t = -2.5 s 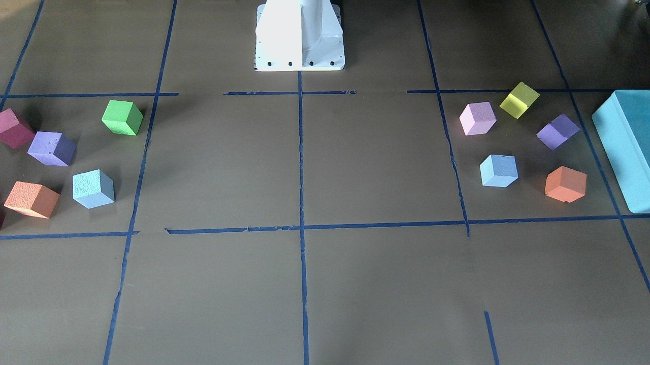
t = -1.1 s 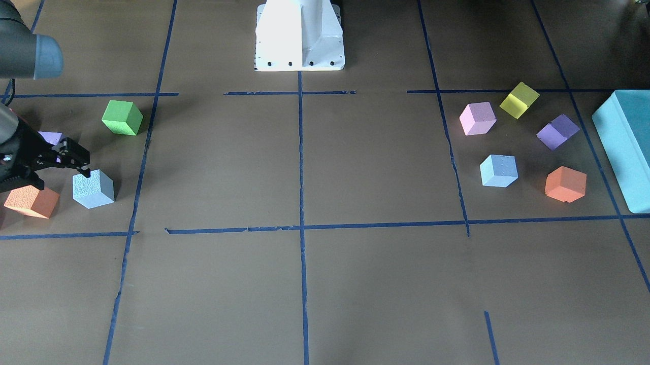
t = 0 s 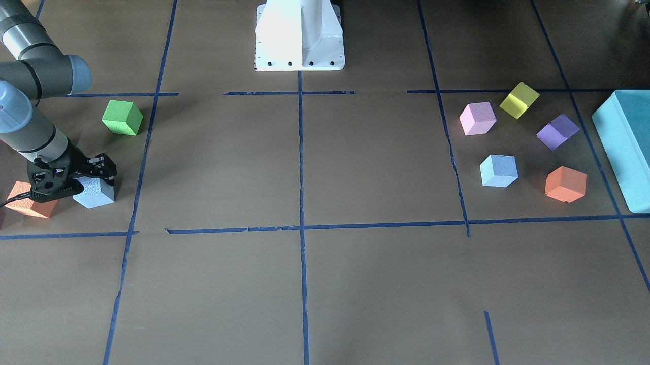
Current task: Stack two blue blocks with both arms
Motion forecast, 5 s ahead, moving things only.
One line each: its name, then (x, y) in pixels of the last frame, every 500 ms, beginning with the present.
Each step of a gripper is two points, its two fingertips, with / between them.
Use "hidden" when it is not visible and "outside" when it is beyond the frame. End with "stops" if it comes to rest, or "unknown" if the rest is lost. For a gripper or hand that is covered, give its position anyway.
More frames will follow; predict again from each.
light blue block: (93, 189) (137, 193) (201, 190) (278, 184) (303, 181) stops
robot's left gripper: outside outside outside outside outside outside outside outside outside (627, 138)/(590, 131) (548, 152)/(513, 148)
robot's right gripper: (112, 184)/(76, 193) (128, 189)/(104, 194) (240, 188)/(217, 189) (310, 180)/(288, 180) (316, 180)/(291, 180) (322, 180)/(286, 181) (231, 198)/(185, 205) (19, 163)/outside outside outside outside

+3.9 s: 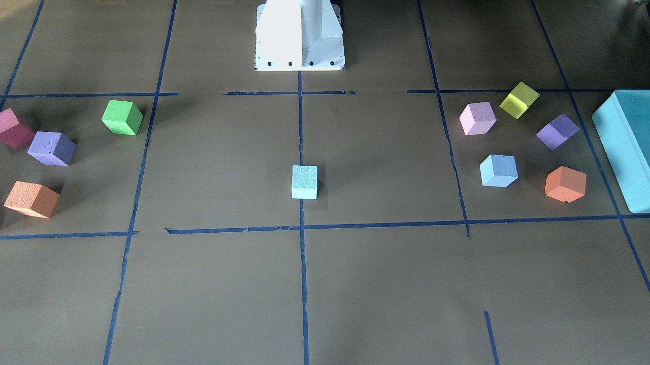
light blue block: (499, 170) (499, 170) (499, 170) (499, 170) (499, 170) (499, 170) (499, 170) (492, 170) (476, 168) (361, 158) hidden
robot's left gripper: outside outside/(611, 128) (567, 148)/(532, 143) (518, 163)/(484, 160) (514, 165)/(481, 162) (518, 166)/(484, 163) (517, 175)/(484, 172) (507, 177)/(487, 175) (464, 172)/(442, 170) (370, 162)/(346, 161) (329, 162)/(305, 162)

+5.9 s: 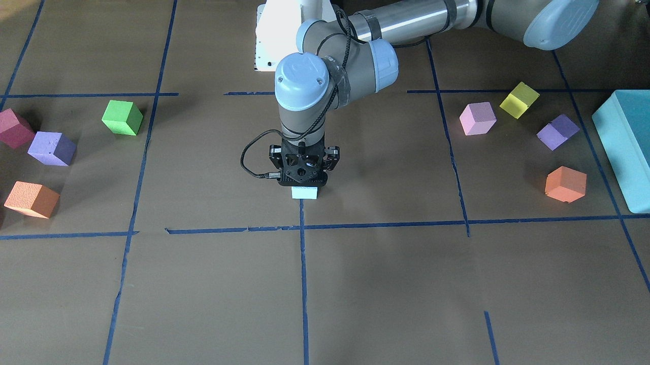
robot's left gripper: (317, 175)/(293, 174) (321, 176)/(290, 175) (334, 169)/(292, 167) (463, 169)/(420, 160) (647, 147)/(601, 136) outside outside outside outside stops

